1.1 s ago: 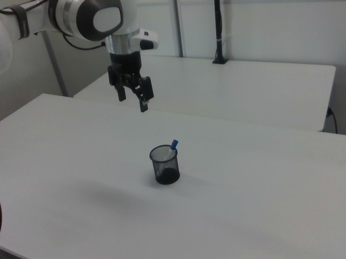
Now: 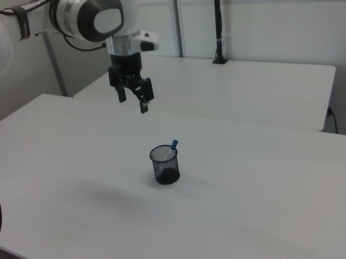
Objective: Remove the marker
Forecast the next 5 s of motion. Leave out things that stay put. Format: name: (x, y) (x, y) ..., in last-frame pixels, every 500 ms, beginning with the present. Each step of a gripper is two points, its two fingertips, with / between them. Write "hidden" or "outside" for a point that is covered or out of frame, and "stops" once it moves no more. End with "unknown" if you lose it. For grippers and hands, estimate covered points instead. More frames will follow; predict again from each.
blue and white marker: (167, 158) (167, 158) (167, 158) (167, 158) (167, 158) (167, 158) (167, 158) (166, 157) (165, 156) (156, 142) (142, 121)
gripper: (145, 112)/(125, 102) (165, 117)/(146, 108) (180, 139)/(166, 131) (183, 149)/(171, 139) (187, 148)/(177, 139) (185, 148)/(177, 140) (184, 146)/(175, 135) (178, 148)/(170, 137) (176, 148)/(172, 144) (177, 139)/(174, 136) (160, 104)/(157, 101)

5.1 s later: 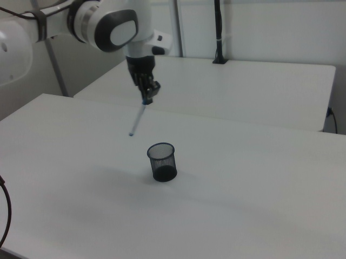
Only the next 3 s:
blue and white marker: (139, 117) (122, 144) (105, 171) (96, 186) stops
gripper: (150, 103)/(147, 100) (118, 144)/(114, 142) (106, 169)/(101, 168) (113, 171)/(102, 169) (130, 138)/(112, 132) (146, 117)/(126, 110) (150, 115)/(129, 110)

